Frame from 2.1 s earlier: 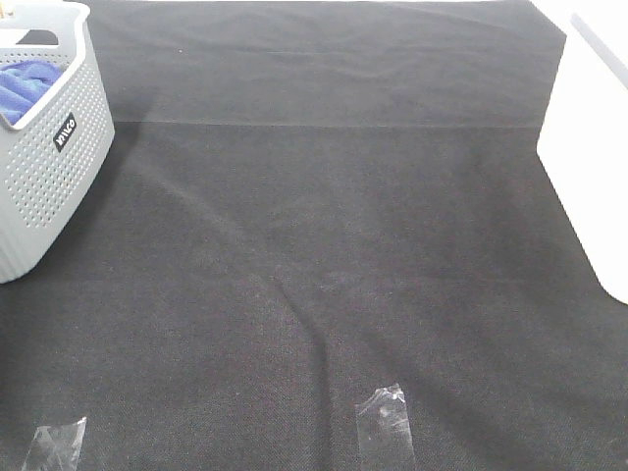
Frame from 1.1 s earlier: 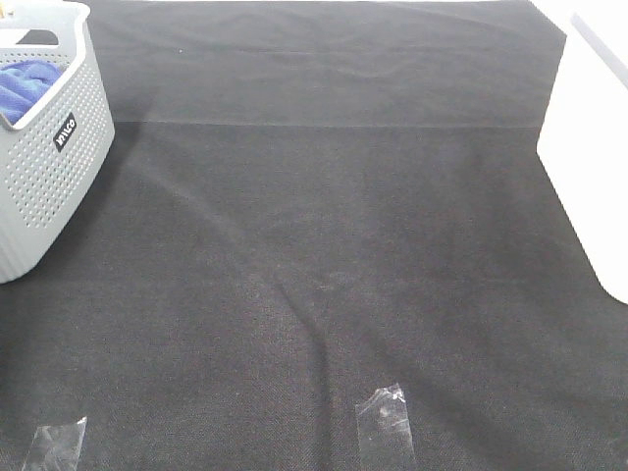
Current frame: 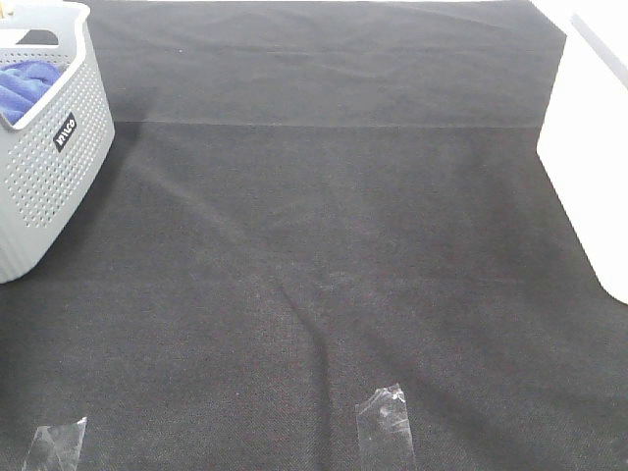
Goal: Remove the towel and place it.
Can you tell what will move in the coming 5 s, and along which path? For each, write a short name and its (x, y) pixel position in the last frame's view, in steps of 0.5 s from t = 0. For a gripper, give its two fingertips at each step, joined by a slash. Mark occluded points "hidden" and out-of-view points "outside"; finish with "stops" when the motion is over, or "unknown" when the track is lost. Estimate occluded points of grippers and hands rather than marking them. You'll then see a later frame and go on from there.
blue towel: (24, 90) (22, 88) (20, 72) (42, 53) (105, 51) (119, 62) (145, 66) (170, 71) (183, 74) (196, 76) (200, 76)
right gripper: outside outside outside outside outside (560, 189)/(565, 179) (448, 114)/(454, 102) (341, 47)/(350, 32) (308, 98)/(327, 70) (277, 144)/(305, 107) (283, 131)/(290, 122)

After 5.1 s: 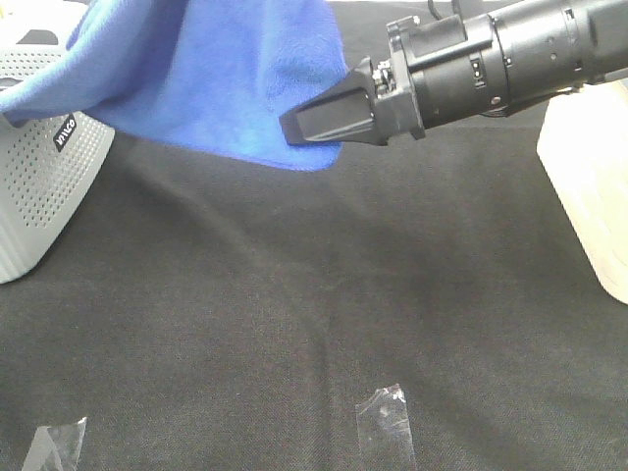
blue towel: (200, 76) (246, 87) (292, 98) (335, 108) (331, 103) (327, 99) (318, 93) (298, 81) (284, 70) (305, 68) (312, 86)

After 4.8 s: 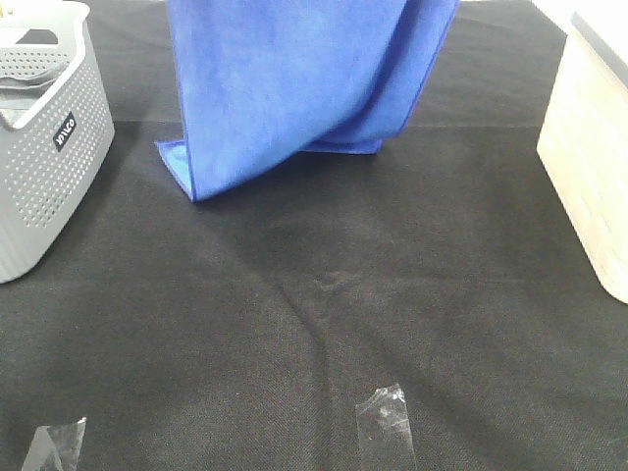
blue towel: (296, 80) (334, 95) (343, 102) (340, 162) (320, 263) (310, 335) (310, 339) (326, 340) (325, 342) stops
left gripper: outside outside (167, 54)/(177, 45) (90, 133)/(100, 120) (50, 329)/(61, 314) (49, 459)/(61, 442) (90, 465)/(102, 453) outside outside outside outside
right gripper: outside outside (608, 61)/(616, 71) outside outside outside (616, 412)/(622, 417) outside outside outside outside

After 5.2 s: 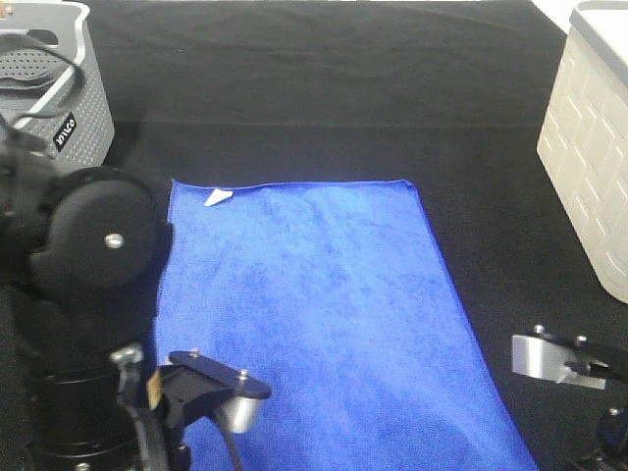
left gripper: outside outside outside outside outside (152, 254)/(221, 270) (109, 186)/(173, 185) (129, 174)/(187, 170) (132, 176)/(192, 173) (141, 193)/(199, 195) (145, 198)/(202, 201)
right gripper: outside outside outside outside (502, 361)/(576, 348) (496, 221)/(559, 224) (474, 141)/(536, 154) (456, 120)/(514, 132) (444, 157)/(500, 164) (427, 184)/(480, 190) (403, 193)/(453, 195)

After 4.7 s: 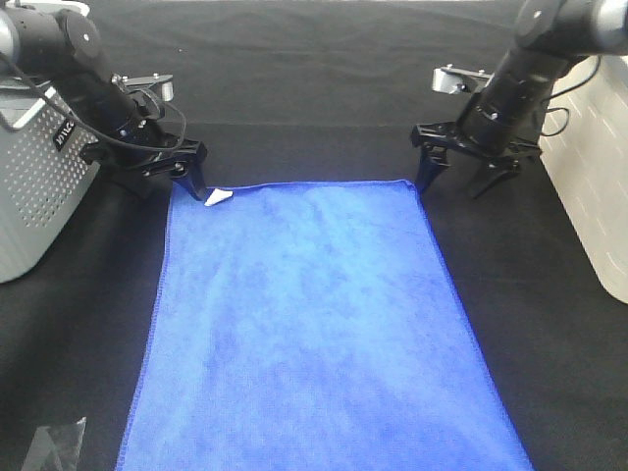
blue towel: (314, 342) (314, 342) (314, 342) (314, 342) (314, 342) (315, 344) (317, 333) (319, 315) (321, 298) (323, 284) (325, 277)
left gripper: (143, 197)/(201, 200) (145, 199)/(203, 201) (151, 201)/(207, 203) (156, 203)/(211, 204) (178, 203)/(228, 207) (206, 206)/(226, 209) (218, 178)/(224, 178) (222, 136)/(228, 136) (224, 97)/(230, 97) (225, 79)/(230, 78) (225, 82)/(230, 81)
right gripper: (420, 193)/(472, 198) (395, 193)/(443, 194) (384, 192)/(432, 192) (379, 191)/(426, 191) (374, 194)/(414, 191) (381, 197)/(397, 195) (390, 168)/(396, 167) (393, 123)/(399, 123) (394, 79)/(400, 78) (397, 52)/(403, 52) (401, 47)/(407, 47)

